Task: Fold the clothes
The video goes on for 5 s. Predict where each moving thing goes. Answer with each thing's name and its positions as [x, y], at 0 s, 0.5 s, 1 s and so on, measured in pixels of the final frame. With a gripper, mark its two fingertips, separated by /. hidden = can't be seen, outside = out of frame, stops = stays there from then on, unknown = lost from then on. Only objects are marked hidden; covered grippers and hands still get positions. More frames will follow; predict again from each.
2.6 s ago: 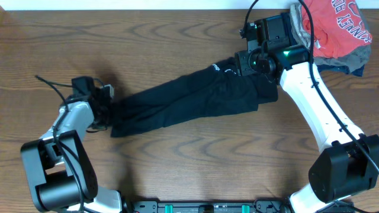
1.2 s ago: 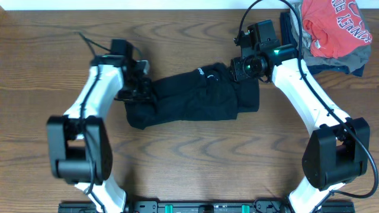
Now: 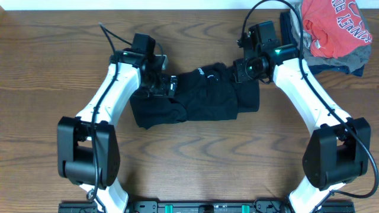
black garment: [195, 97] [195, 97] [195, 97] [193, 97] [191, 96] [203, 93] [218, 88] [218, 89] [207, 95] [201, 98] [201, 98]
robot's left gripper: [152, 90]/[177, 93] [159, 88]/[184, 92] [140, 74]/[166, 76] [120, 63]/[149, 64] [118, 64]/[147, 65] [105, 67]/[136, 67] [98, 69]/[128, 67] stops
robot's right gripper: [234, 73]/[248, 72] [244, 77]/[268, 79] [240, 85]/[253, 89] [232, 83]/[242, 86] [222, 86]/[228, 86] [245, 88]/[245, 88] [258, 68]/[258, 68] [203, 87]/[204, 87] [178, 100]/[198, 87] [186, 83]/[200, 75] [192, 85]/[200, 82]

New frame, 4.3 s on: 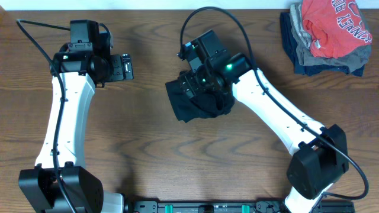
black garment: [201, 98] [201, 98] [201, 98] [201, 98] [201, 98] [201, 98] [201, 98] [199, 98] [197, 98] [194, 99] [190, 101]
robot's left gripper: [99, 70]/[129, 68] [98, 70]/[128, 68] [90, 72]/[120, 68] stops
robot's right gripper: [182, 85]/[198, 75] [189, 87]/[200, 82] [191, 82]/[200, 78] [193, 78]/[197, 77] [193, 77]/[199, 75] [196, 77]/[203, 74] [201, 74]/[201, 74] [182, 70]/[182, 70] [161, 90]/[161, 90] [148, 108]/[149, 107] [150, 110]/[169, 97]

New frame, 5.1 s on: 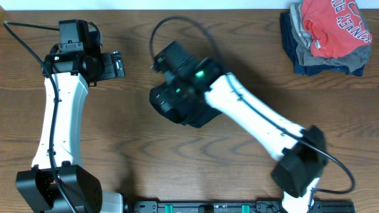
black garment: [189, 102] [197, 97] [213, 87] [227, 78] [232, 75] [235, 73] [235, 73] [240, 72] [247, 74] [253, 79] [279, 67]
robot's left gripper: [89, 69]/[119, 66] [90, 71]/[120, 68] [90, 71]/[120, 68] [90, 71]/[120, 68] [88, 72]/[118, 68] [83, 75]/[113, 71] stops
robot's right gripper: [160, 99]/[181, 86] [185, 103]/[205, 92] [195, 106]/[217, 94] [226, 85]/[251, 79] [195, 72]/[220, 62] [200, 80]/[221, 73] [203, 77]/[220, 73] [209, 74]/[224, 71] [210, 75]/[226, 71] [224, 74]/[225, 74] [245, 56]/[245, 56]

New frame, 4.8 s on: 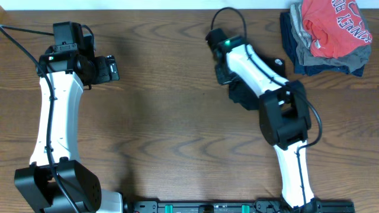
black garment: [257, 82] [303, 51] [349, 21] [365, 15] [367, 14] [351, 15] [342, 20] [339, 22] [337, 23] [334, 25] [333, 25]
robot's left gripper: [83, 75]/[113, 71] [83, 75]/[113, 71] [83, 74]/[113, 69] [82, 70]/[112, 66] stops
robot's right gripper: [236, 78]/[236, 77] [271, 28]/[272, 28] outside outside outside [310, 21]/[327, 2] [298, 7]/outside outside [323, 26]/[350, 27] [325, 25]/[354, 27] [323, 9]/[364, 1]

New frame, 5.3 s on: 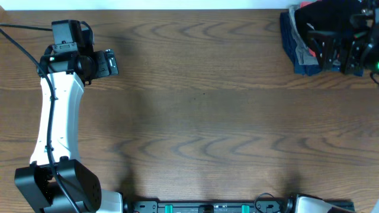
robot's left gripper: [82, 68]/[112, 63] [82, 68]/[112, 63] [82, 68]/[112, 63] [81, 68]/[112, 63] [81, 68]/[112, 63] [81, 68]/[112, 63] [81, 68]/[112, 63] [82, 68]/[112, 63] [98, 65]/[128, 64] [104, 103]/[135, 105] [98, 108]/[132, 111]
robot's right gripper: [308, 34]/[349, 19] [313, 43]/[359, 25] [302, 72]/[350, 57] [278, 109]/[312, 103] [275, 118]/[307, 113] stops

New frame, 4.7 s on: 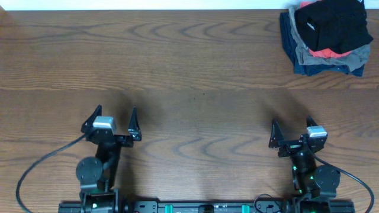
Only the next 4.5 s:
robot's left gripper: [101, 105]/[134, 108] [97, 109]/[132, 112] [101, 112]/[134, 115] [106, 118]/[137, 120] stops

